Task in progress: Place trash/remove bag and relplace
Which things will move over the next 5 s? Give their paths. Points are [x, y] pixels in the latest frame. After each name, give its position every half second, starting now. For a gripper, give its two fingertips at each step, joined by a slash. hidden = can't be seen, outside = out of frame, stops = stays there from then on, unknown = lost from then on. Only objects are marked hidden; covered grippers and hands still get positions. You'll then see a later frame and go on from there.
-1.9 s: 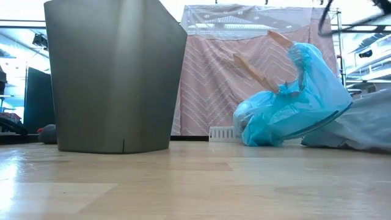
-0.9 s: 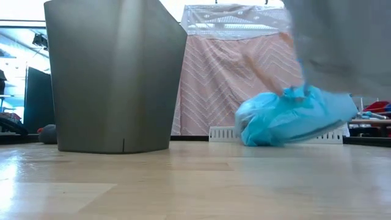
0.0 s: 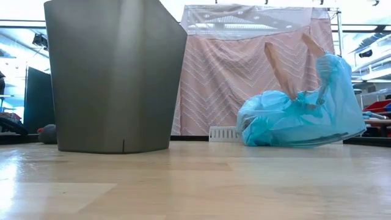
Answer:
dark gray trash bin: [114, 71] [116, 71] [119, 71] [135, 69] [167, 69] [184, 69] [187, 69] stops
robot's left gripper: [99, 18]/[102, 16] [69, 42]/[72, 41] [72, 73]/[77, 71] [103, 75]/[109, 68] [125, 77]/[132, 70] [152, 62]/[159, 53] [174, 8]/outside [192, 20]/[195, 7] [184, 27]/[187, 17] [151, 17]/[154, 11] outside

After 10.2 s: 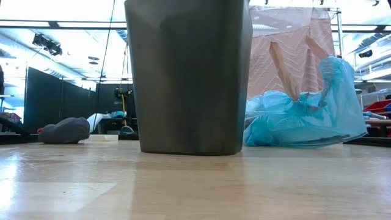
dark gray trash bin: [189, 70] [189, 70] [189, 70] [189, 70] [189, 70] [187, 70] [184, 71] [180, 72] [174, 73] stops
gray plastic trash bag: hidden hidden hidden hidden [246, 15] [229, 16] [208, 16] [187, 17] [178, 23] [176, 24] [175, 22]
robot's left gripper: outside outside outside outside outside outside outside [134, 23]/[134, 22] [114, 47]/[114, 47] [120, 46]/[120, 47] [101, 30]/[101, 31]
robot's right gripper: outside outside [236, 17]/[236, 17] [245, 39]/[245, 39] [276, 42]/[276, 42] [283, 57]/[283, 57] [262, 72]/[262, 72] [243, 70]/[243, 70] [240, 79]/[240, 80] [239, 75]/[241, 80] [240, 46]/[241, 54]

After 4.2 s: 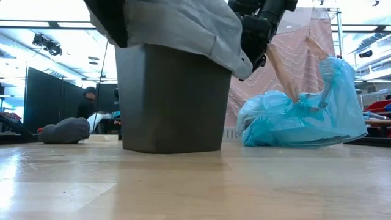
gray plastic trash bag: [176, 26] [176, 23] [175, 21] [175, 18] [175, 18] [175, 18] [175, 18] [175, 18] [174, 18] stops
robot's left gripper: [121, 46]/[121, 46] [101, 38]/[101, 38] [115, 14]/[116, 14] [111, 2]/outside outside outside outside outside outside outside outside
robot's right gripper: [239, 77]/[240, 80] [239, 67]/[241, 73] [236, 34]/[236, 44] [225, 18]/[223, 34] [215, 12]/[214, 26] [211, 16]/[207, 25] [209, 13]/[206, 22] [210, 15]/[206, 23] [210, 17]/[207, 25] [210, 38]/[207, 43] [205, 29]/[204, 30]

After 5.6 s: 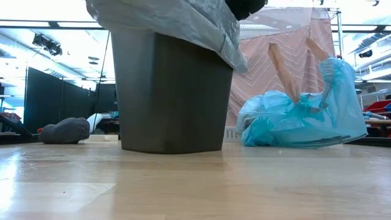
dark gray trash bin: [172, 73] [172, 73] [172, 73] [172, 73] [172, 73] [172, 73] [172, 73] [172, 73] [172, 73] [175, 73] [183, 70]
robot's left gripper: outside outside outside outside outside [134, 8]/[140, 0] outside outside [112, 15]/[112, 15] [103, 37]/[103, 37] [109, 57]/[109, 57]
robot's right gripper: [205, 29]/[204, 30] [203, 28]/[203, 28] [196, 19]/[196, 19] [195, 18]/[195, 19] [196, 19]/[195, 20] [195, 19]/[195, 19] [192, 13]/[192, 14] [188, 24]/[188, 24] [186, 32]/[186, 32] [181, 49]/[181, 49] [187, 57]/[187, 57]

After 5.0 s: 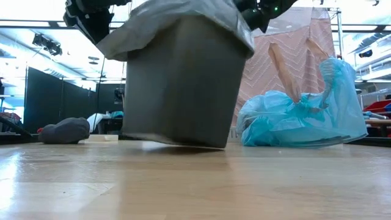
dark gray trash bin: [183, 70] [183, 72] [183, 73] [185, 73] [187, 73] [193, 70] [204, 70] [205, 72] [205, 73] [211, 73] [214, 73]
gray plastic trash bag: [175, 18] [176, 20] [177, 21] [178, 22] [179, 23] [183, 23] [191, 24] [198, 27] [201, 27] [201, 24] [202, 22]
robot's left gripper: [109, 57]/[109, 57] [110, 57]/[110, 57] [110, 57]/[110, 57] [106, 57]/[106, 57] [110, 70]/[110, 70] [132, 84]/[132, 84] [128, 99]/[128, 99] [141, 81]/[141, 81] [142, 86]/[143, 86] [140, 81]/[142, 80] [143, 72]/[148, 68]
robot's right gripper: [187, 57]/[187, 57] [188, 22]/[188, 22] [195, 52]/[195, 52] [193, 52]/[193, 52] [194, 79]/[194, 79] [208, 73]/[208, 73] [216, 96]/[216, 96] [201, 86]/[201, 86] [211, 95]/[210, 96] [216, 91]/[213, 92] [226, 70]/[218, 75]

